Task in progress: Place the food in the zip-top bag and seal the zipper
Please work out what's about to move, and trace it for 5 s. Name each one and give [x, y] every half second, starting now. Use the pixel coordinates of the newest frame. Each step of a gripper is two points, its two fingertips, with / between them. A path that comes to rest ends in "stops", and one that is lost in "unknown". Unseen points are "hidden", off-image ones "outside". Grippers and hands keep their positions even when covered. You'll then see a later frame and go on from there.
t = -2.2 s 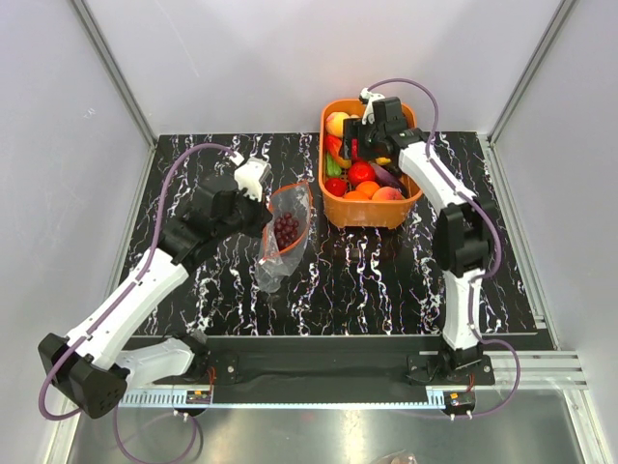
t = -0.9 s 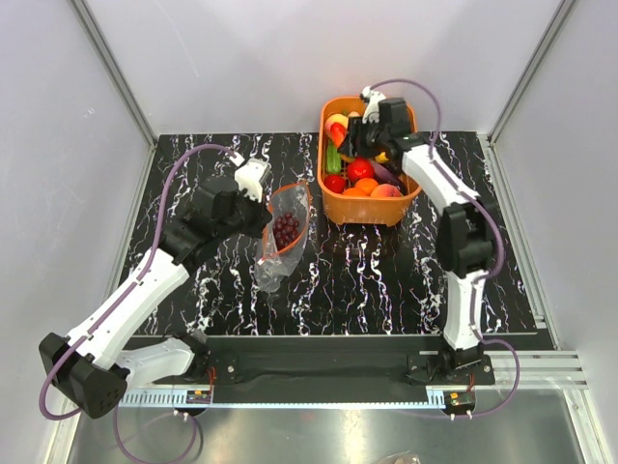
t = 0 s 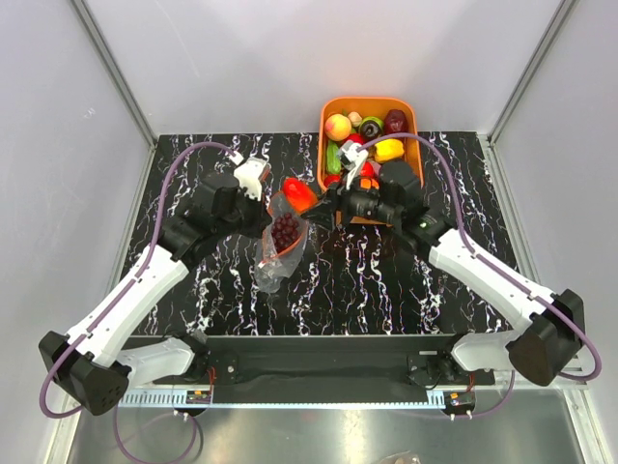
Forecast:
red-orange mango: [301, 197] [283, 209] [284, 219] [288, 247] [289, 245] stops
orange: [366, 188] [366, 188] [366, 188] [366, 188] [366, 188] [366, 188] [366, 189] [368, 189] [360, 175] [355, 166] [340, 177]
robot's right gripper: [302, 214]/[312, 203] [281, 221]/[293, 219] [277, 226]/[299, 223] [293, 214]/[317, 208] [349, 153]/[380, 153] [350, 157]/[378, 155] [351, 189]/[376, 187] [352, 187]/[370, 186] [341, 166]/[357, 166] [340, 152]/[357, 151] [316, 156]/[332, 155]

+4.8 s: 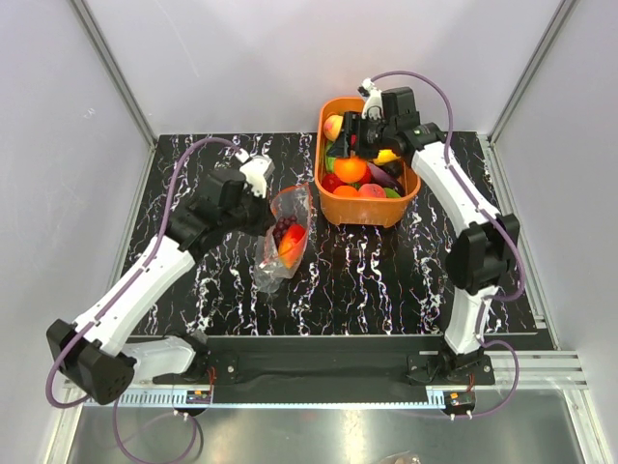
orange: [350, 167] [320, 196] [291, 209] [292, 236] [280, 258] [268, 268] [265, 270] stops
dark purple plum: hidden hidden [370, 130] [370, 130] hidden hidden hidden hidden hidden [368, 130] [339, 155]
yellow peach with leaf: [336, 128] [336, 128] [336, 128] [336, 128] [336, 128] [336, 128] [336, 128] [336, 128] [336, 128] [339, 135] [342, 139]
robot's left gripper: [275, 220]/[275, 220] [282, 218]/[282, 218] [277, 220]/[277, 220] [266, 218]/[266, 218] [264, 222]/[264, 222] [262, 223]/[262, 223] [259, 222]/[259, 222] [258, 221]/[258, 221] stops
robot's right gripper: [329, 154]/[345, 154] [299, 177]/[315, 176] [273, 186]/[291, 185] [265, 192]/[290, 188] [284, 165]/[310, 161] [347, 132]/[378, 133] [353, 137]/[382, 135] [357, 133]/[386, 131] [361, 134]/[382, 132] [365, 139]/[384, 137] [346, 142]/[367, 137]

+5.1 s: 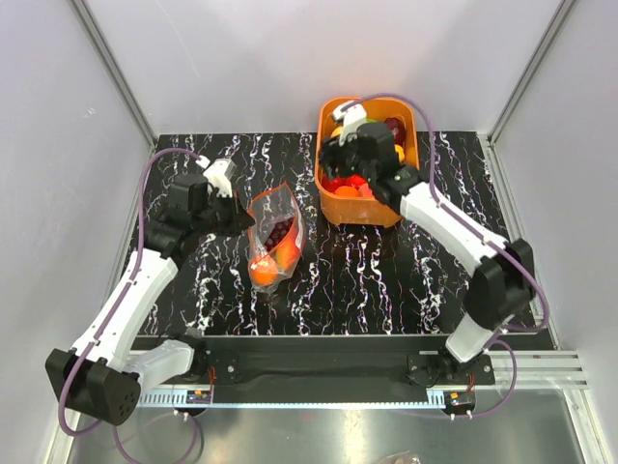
dark purple plum: [328, 164] [283, 221] [273, 231] [271, 239] [267, 243] stops
red and yellow apple: hidden [352, 162] [352, 162] [352, 162] hidden [352, 163] [352, 164] [352, 164] [352, 160] [348, 139] [318, 176]
yellow peach with leaf: [343, 139] [343, 139] [343, 139] [343, 139] hidden [343, 139] [343, 139] [344, 139] [346, 144] [354, 159] [351, 164]
robot's right gripper: [323, 161]/[343, 152] [282, 230]/[295, 211] [268, 230]/[282, 212] [266, 229]/[287, 206] [311, 174]/[338, 162] [335, 148]/[362, 144] [341, 158]/[366, 153] [348, 165]/[364, 162] [351, 165]/[363, 162] [353, 138]/[366, 135] [312, 180]/[322, 171]

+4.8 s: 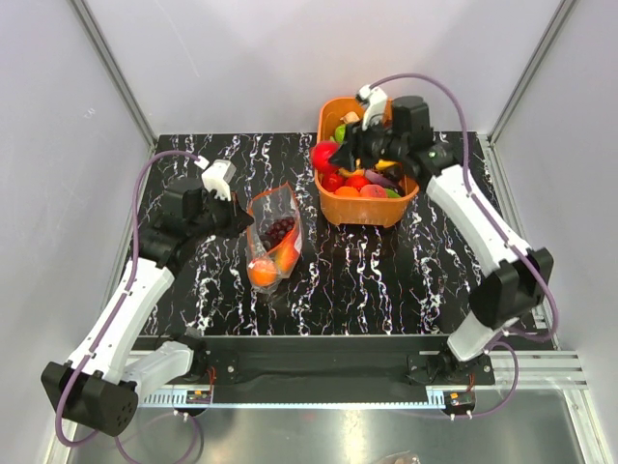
dark red grapes: [278, 232] [279, 232] [279, 232] [278, 230] [276, 229] [275, 230] [282, 238] [285, 242] stops
orange: [262, 272] [260, 272] [259, 271] [259, 271] [258, 270] [265, 273] [269, 280] stops
red and yellow apple: [326, 157] [300, 215] [284, 252] [283, 255] [282, 258] [286, 259] [288, 268] [290, 273] stops
yellow peach with leaf: [351, 164] hidden hidden hidden hidden [351, 164] [351, 165] [351, 165] [351, 165] [352, 166] [353, 145]
robot's right gripper: [330, 160]/[342, 154] [293, 209]/[300, 199] [284, 216]/[297, 204] [290, 220]/[306, 215] [297, 240]/[298, 240] [296, 215]/[296, 215] [312, 202]/[332, 196] [334, 155]/[364, 149] [342, 154]/[370, 151] [347, 164]/[363, 163] [352, 148]/[370, 144]

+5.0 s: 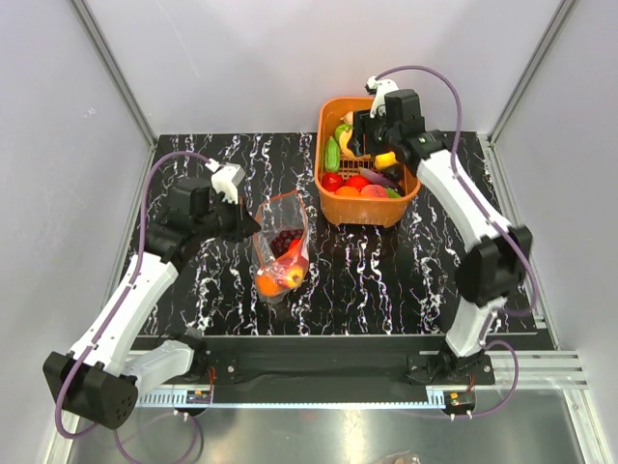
clear zip-top bag: [281, 246] [281, 248] [280, 254] [282, 253] [282, 249] [281, 249] [278, 249] [304, 252] [335, 264] [345, 260] [347, 251]
red-orange mango: [294, 257] [294, 257] [294, 260] [295, 264] [294, 264] [294, 264] [291, 268] [315, 268] [349, 274] stops
orange: [269, 282] [269, 282] [269, 282] [269, 282] [268, 282] [268, 282] [267, 284] [297, 288] [326, 295] [325, 286] [323, 279]
red and yellow apple: [291, 274] [291, 274] [292, 276] [292, 277] [291, 277] [291, 277] [289, 279] [316, 279] [341, 287] [333, 276] [326, 267]
yellow peach with leaf: [353, 143] [296, 199] [272, 224] [284, 240] [286, 243] [286, 243] [285, 244] [304, 241] [337, 244] [353, 243] [356, 242]
robot's left gripper: [260, 226]/[260, 226] [259, 229]/[259, 229] [259, 238]/[259, 238] [257, 237]/[257, 237] [257, 236]/[257, 236] [257, 235]/[257, 235] [256, 237]/[256, 237] [292, 232]/[292, 232] [334, 240]/[334, 240] [361, 231]/[362, 232] [320, 211]/[346, 227]
robot's right gripper: [350, 146]/[369, 141] [301, 207]/[313, 191] [276, 231]/[287, 216] [282, 239]/[303, 218] [301, 205]/[331, 189] [295, 218]/[321, 208] [303, 246]/[305, 245] [299, 231]/[299, 231] [341, 241]/[341, 241] [352, 243]/[352, 243] [357, 228]/[357, 228]

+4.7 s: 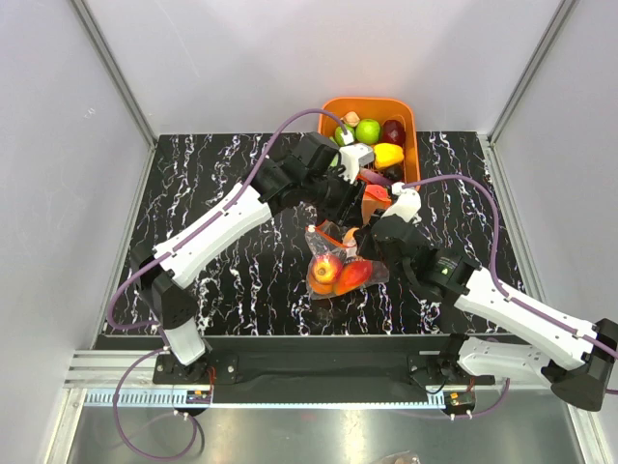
red-orange mango: [353, 276] [353, 274] [353, 271] [353, 271] [353, 271] [352, 271] [347, 273] [344, 276] [344, 276] [342, 274] [338, 272]
orange: [323, 279] [323, 279] [323, 278] [323, 277] [323, 277] [322, 277] [320, 268] [319, 262] [319, 262] [317, 262] [313, 261]
red and yellow apple: [326, 268] [326, 266] [326, 264] [326, 263] [326, 263] [326, 262] [323, 259] [322, 257] [322, 258] [319, 257] [315, 256]
robot's left gripper: [352, 217]/[362, 224] [288, 214]/[315, 231] [290, 238]/[307, 248] [302, 222]/[315, 229] [306, 227]/[318, 233] [312, 234]/[312, 234] [312, 230]/[312, 230] [312, 228]/[312, 228] [312, 229]/[312, 229] [312, 229]/[312, 229] [303, 224]/[303, 224]
robot's right gripper: [357, 232]/[357, 232] [355, 227]/[355, 227] [355, 224]/[355, 224] [356, 223]/[356, 223] [354, 223]/[354, 223] [350, 224]/[354, 224] [312, 223]/[322, 208] [308, 232]/[314, 215] [303, 223]/[307, 210] [305, 220]/[305, 219] [304, 219]/[305, 218]

